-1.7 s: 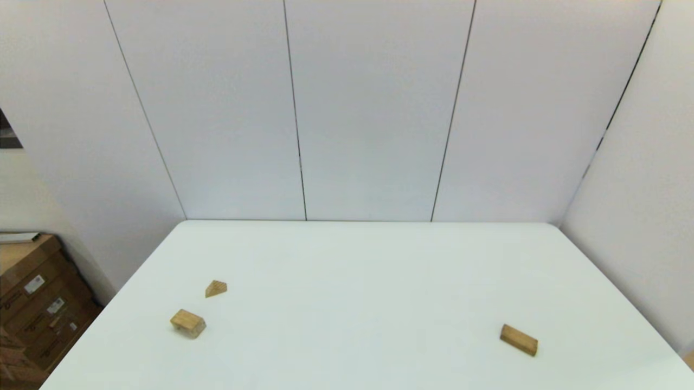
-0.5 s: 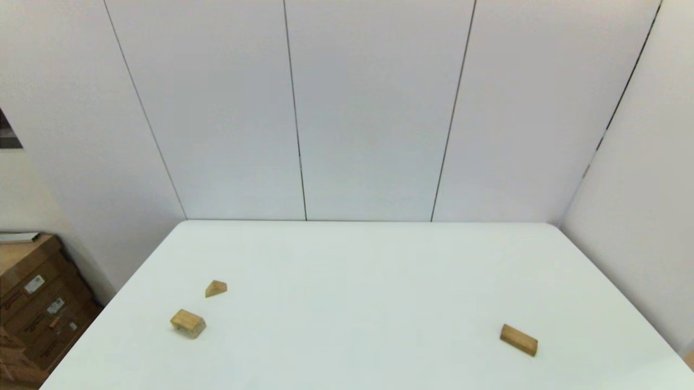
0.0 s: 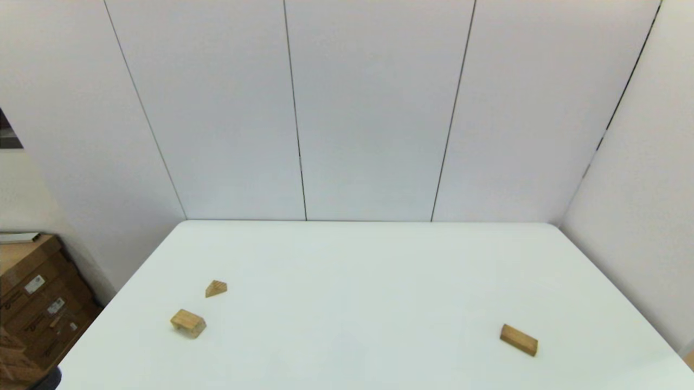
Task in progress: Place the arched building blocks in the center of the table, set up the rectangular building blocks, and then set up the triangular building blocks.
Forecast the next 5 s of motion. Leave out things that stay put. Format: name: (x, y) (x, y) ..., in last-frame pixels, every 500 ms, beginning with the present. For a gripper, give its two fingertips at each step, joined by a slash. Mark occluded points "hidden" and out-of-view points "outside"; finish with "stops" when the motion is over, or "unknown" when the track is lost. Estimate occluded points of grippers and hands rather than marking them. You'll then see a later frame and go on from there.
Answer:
arched wooden block: (188, 324) (188, 324) (188, 324) (188, 324) (188, 324) (188, 324) (185, 327) (206, 327) (256, 321) (306, 314) (334, 306)
robot's left gripper: outside/(56, 369) (93, 314)/(156, 285) (140, 331)/(187, 291) (154, 334)/(193, 294) (156, 341)/(198, 303) (160, 342)/(201, 306) (173, 334)/(191, 319) (181, 323)/(192, 315) (262, 283)/(274, 283) (310, 309)/(315, 319) (335, 298)/(337, 309)

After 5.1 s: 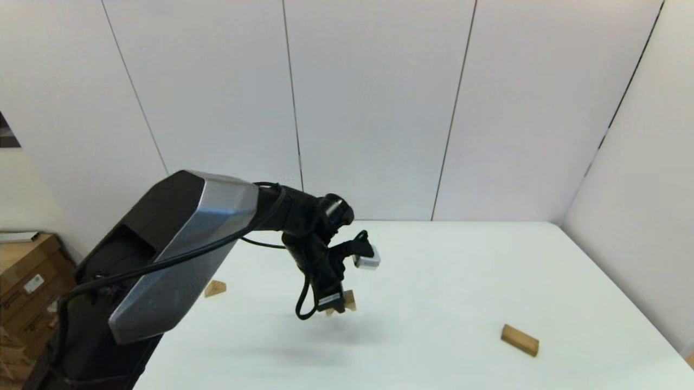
arched wooden block: (339, 303) (355, 328) (360, 334) (363, 337) stops
robot's left gripper: (339, 298)/(341, 308) (354, 321)/(356, 332) (363, 328)/(364, 339) (363, 330)/(365, 342) (363, 332)/(364, 344) (361, 331)/(363, 348) (365, 313)/(369, 348) (349, 242)/(361, 283) (209, 148)/(225, 222) outside outside

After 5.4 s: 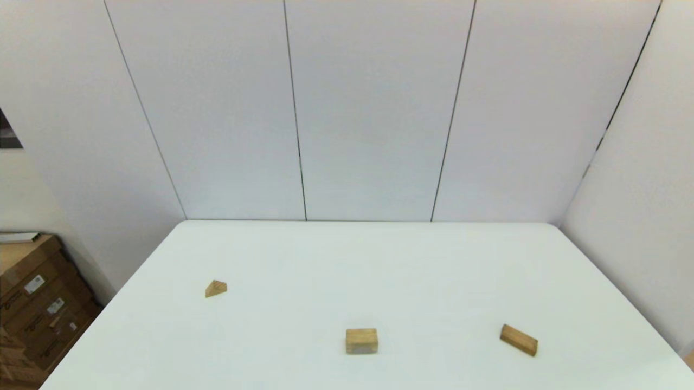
robot's right gripper: outside outside outside outside (575, 287)/(636, 278) (553, 312)/(581, 283) (553, 341)/(563, 301) (523, 350)/(530, 308) (513, 359)/(521, 318) (514, 359)/(524, 319) (517, 350)/(522, 328)

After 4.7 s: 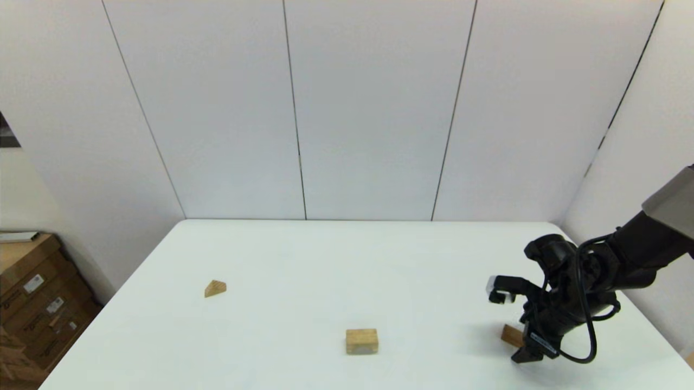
rectangular wooden block: (519, 340) (518, 341) (498, 325) (445, 313) (396, 316) (376, 326) (371, 331) (367, 336) stops
robot's right gripper: (515, 358)/(524, 321) (518, 344)/(520, 335) (514, 338)/(516, 329) (448, 306)/(448, 295) (388, 322)/(388, 310) (373, 331)/(374, 320) (367, 342)/(368, 330) stops

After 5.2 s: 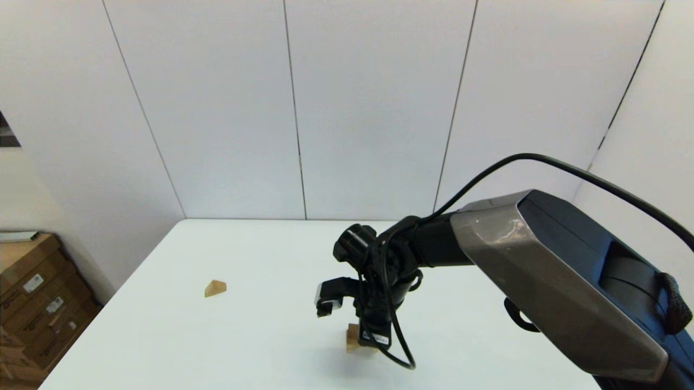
robot's right gripper: (363, 338)/(364, 326) (362, 338)/(363, 324) (361, 347)/(364, 311) (372, 320)/(382, 275) (453, 283)/(476, 226) outside outside outside outside outside outside

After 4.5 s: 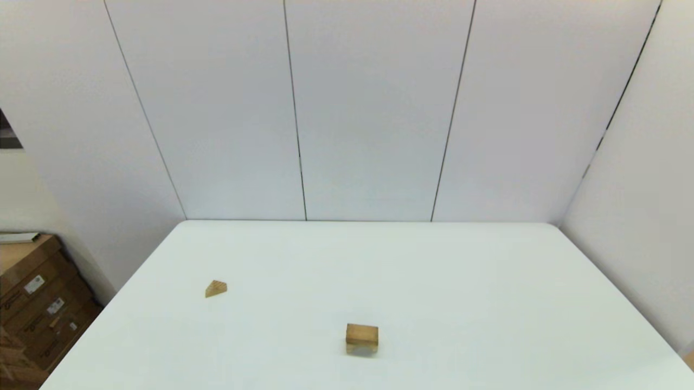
robot's left gripper: outside outside outside outside outside outside outside/(72, 314) (43, 305)/(115, 279) (103, 272)/(164, 258) (133, 255)/(177, 264) (165, 260)/(194, 280)

